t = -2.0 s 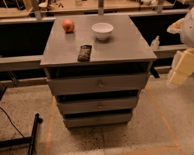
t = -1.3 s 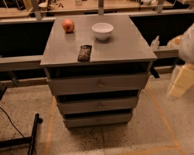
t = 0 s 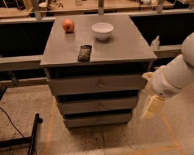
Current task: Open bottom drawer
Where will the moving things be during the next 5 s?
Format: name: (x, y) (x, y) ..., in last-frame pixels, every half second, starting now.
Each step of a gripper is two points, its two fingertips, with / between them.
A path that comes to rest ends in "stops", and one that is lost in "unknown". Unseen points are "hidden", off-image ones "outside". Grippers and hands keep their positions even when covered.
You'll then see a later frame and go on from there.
robot gripper with yellow fingers: (142, 76)/(145, 119) (125, 82)/(124, 120) (119, 83)/(118, 120) (119, 87)/(117, 123) (121, 97)/(120, 129) (121, 101)/(119, 131) (121, 104)/(119, 131) (123, 105)/(120, 131) (124, 106)/(121, 133) (125, 108)/(122, 134) (124, 111)/(122, 135)

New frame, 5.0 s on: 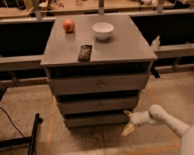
robot gripper with yellow fingers: (124, 111)/(122, 135) (123, 113)/(122, 136) (122, 113)/(121, 136) (122, 111)/(121, 133) (123, 110)/(121, 132) (123, 109)/(121, 131) (122, 110)/(120, 130) (122, 110)/(120, 131) (122, 111)/(121, 132) (123, 112)/(122, 134) (123, 113)/(123, 135)

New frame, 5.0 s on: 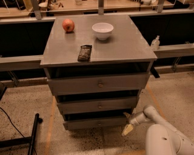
robot gripper with yellow fingers: (123, 113)/(123, 135) (124, 115)/(124, 137) (123, 115)/(124, 138) (121, 115)/(123, 138) (120, 115)/(122, 138) (119, 115)/(121, 137) (118, 114)/(119, 136) (118, 115)/(120, 137) (119, 116)/(121, 138) stops

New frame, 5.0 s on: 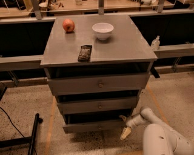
robot gripper with yellow fingers: (119, 116)/(122, 139) (120, 117)/(122, 140) (120, 117)/(122, 140) (120, 117)/(122, 140) (120, 117)/(122, 140) (120, 117)/(122, 140) (120, 117)/(122, 140) (120, 117)/(122, 140) (120, 117)/(121, 139) (119, 117)/(120, 137) (119, 120)/(119, 134)

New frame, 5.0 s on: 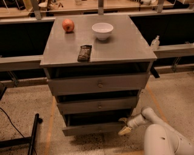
robot gripper with yellow fingers: (119, 120)/(119, 134) (119, 120)/(122, 139) (119, 118)/(123, 140) (119, 117)/(123, 140) (118, 114)/(122, 139) (117, 119)/(119, 134) (115, 124)/(116, 129) (115, 124)/(115, 125) (115, 122)/(115, 123) (115, 120)/(115, 121) (115, 119)/(115, 120)

